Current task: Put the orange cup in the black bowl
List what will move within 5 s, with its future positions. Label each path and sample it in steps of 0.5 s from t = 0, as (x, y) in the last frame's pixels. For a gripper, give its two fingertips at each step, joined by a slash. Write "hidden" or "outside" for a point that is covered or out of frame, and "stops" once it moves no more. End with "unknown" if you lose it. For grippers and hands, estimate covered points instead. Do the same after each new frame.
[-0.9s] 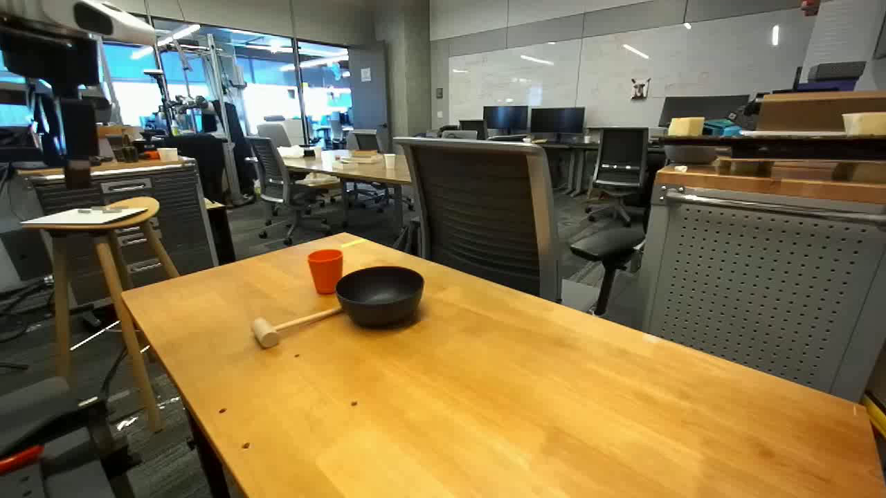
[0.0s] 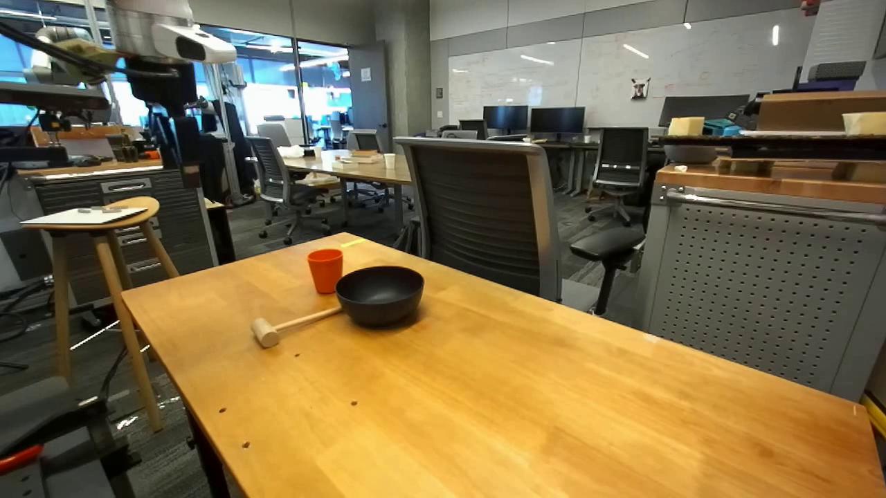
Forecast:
gripper: (193, 188)/(174, 171) (267, 214)/(248, 204) (312, 240)/(293, 232) (340, 252)/(323, 245) (344, 257)/(330, 246) (343, 262)/(332, 248) (340, 266)/(332, 251) (338, 264)/(331, 248) (330, 237)/(323, 222) (326, 255)/(324, 239) (315, 280)/(313, 268)

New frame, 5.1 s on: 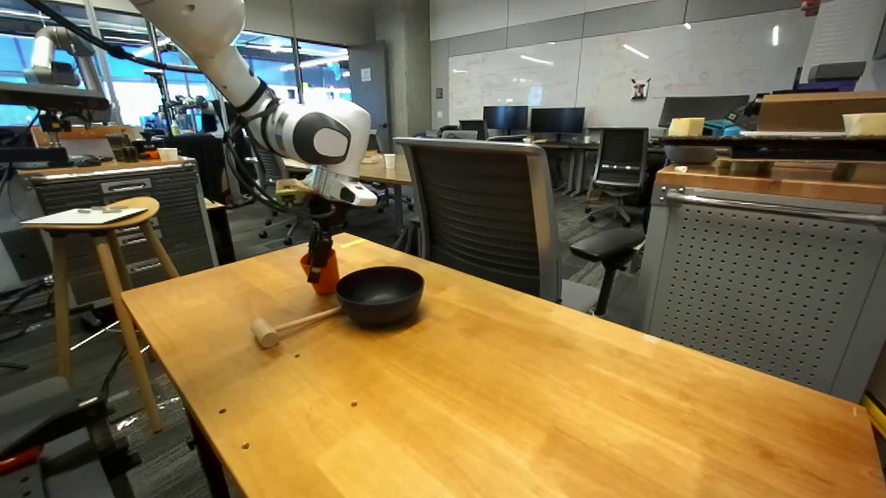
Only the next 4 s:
orange cup: (320, 273) (316, 271) (324, 261) (340, 231) (356, 235) (356, 272) (361, 286) stops
gripper: (314, 283)/(312, 272) (318, 279)/(317, 277) (325, 262)/(324, 261) (338, 225)/(338, 224) (345, 234)/(346, 233) (343, 273)/(344, 272) (345, 289)/(349, 286) (333, 276)/(346, 257) (265, 223)/(276, 204)

